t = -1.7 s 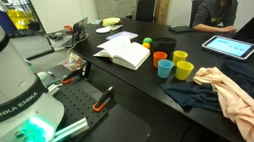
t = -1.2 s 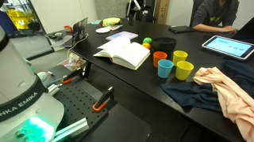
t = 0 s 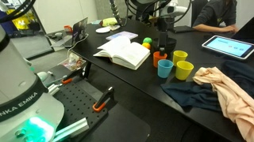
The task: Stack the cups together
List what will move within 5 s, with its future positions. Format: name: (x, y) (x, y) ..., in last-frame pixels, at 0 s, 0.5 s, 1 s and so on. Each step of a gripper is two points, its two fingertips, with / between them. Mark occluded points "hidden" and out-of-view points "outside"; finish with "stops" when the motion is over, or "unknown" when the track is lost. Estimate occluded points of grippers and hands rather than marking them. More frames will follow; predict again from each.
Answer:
blue cup: (165, 69) (165, 69) (165, 69) (165, 69) (165, 68) (164, 66) (163, 64) (165, 55) (165, 44) (163, 43) (161, 47)
gripper: (163, 56)/(164, 54) (160, 58)/(165, 56) (164, 60)/(170, 58) (169, 61)/(175, 59) (168, 66)/(173, 64) (170, 65)/(171, 64) (167, 63)/(167, 63) (168, 51)/(169, 51) (168, 40)/(168, 40) (166, 39)/(166, 39) (164, 43)/(164, 43)

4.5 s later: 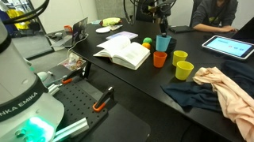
blue cup: (163, 43) (161, 47) (160, 51) (160, 55) stops
gripper: (165, 39)/(166, 39) (164, 43)/(164, 43) (162, 46)/(162, 46) (164, 45)/(164, 44) (174, 44)/(170, 41) (177, 47)/(172, 44) (177, 53)/(171, 49) (181, 52)/(174, 49) (182, 56)/(175, 52) (181, 56)/(179, 55) (180, 55)/(179, 55)

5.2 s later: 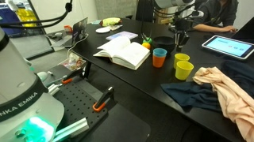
yellow cup: (181, 62) (181, 62) (181, 62) (181, 62) (181, 62) (178, 62) (174, 61) (171, 57) (169, 51) (166, 42) (163, 40)
gripper: (180, 52)/(179, 52) (179, 44)/(176, 44) (180, 48)/(173, 47) (181, 56)/(173, 53) (179, 60)/(176, 59) (176, 60)/(175, 60) (172, 57)/(172, 56) (168, 55)/(168, 55) (167, 48)/(167, 48) (164, 40)/(163, 40) (161, 37)/(160, 37)

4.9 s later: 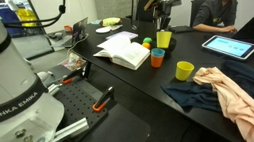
yellow cup: (164, 39) (161, 41) (160, 42) (159, 45) (159, 51) stops
gripper: (162, 37)/(161, 37) (159, 38)/(159, 39) (158, 39)/(157, 39) (158, 41)/(157, 41) (158, 41)/(156, 42) (169, 34)/(162, 37) (186, 37)/(180, 37) (185, 51)/(181, 46) (179, 61)/(177, 56) (177, 68)/(177, 62) (178, 70)/(180, 65)

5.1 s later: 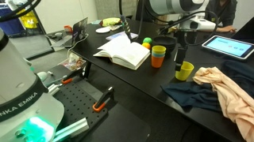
yellow cup: (184, 71) (184, 71) (181, 72) (182, 71) (183, 70) (186, 65) (189, 55) (190, 41) (176, 34) (168, 33) (164, 36)
gripper: (178, 71)/(180, 65) (178, 75)/(181, 69) (177, 78)/(179, 74) (178, 75)/(179, 74) (180, 73)/(180, 72) (182, 68)/(183, 68) (192, 56)/(192, 55) (188, 42)/(189, 41) (176, 33)/(176, 33) (168, 32)/(168, 32) (163, 35)/(164, 35)

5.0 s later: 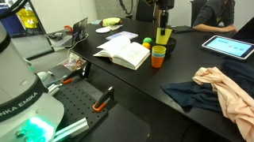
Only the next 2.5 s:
yellow cup: (164, 36) (160, 39) (159, 41) (159, 43) (159, 47) (158, 50)
gripper: (163, 35)/(164, 35) (160, 39)/(160, 39) (159, 40)/(159, 40) (159, 42)/(160, 42) stops

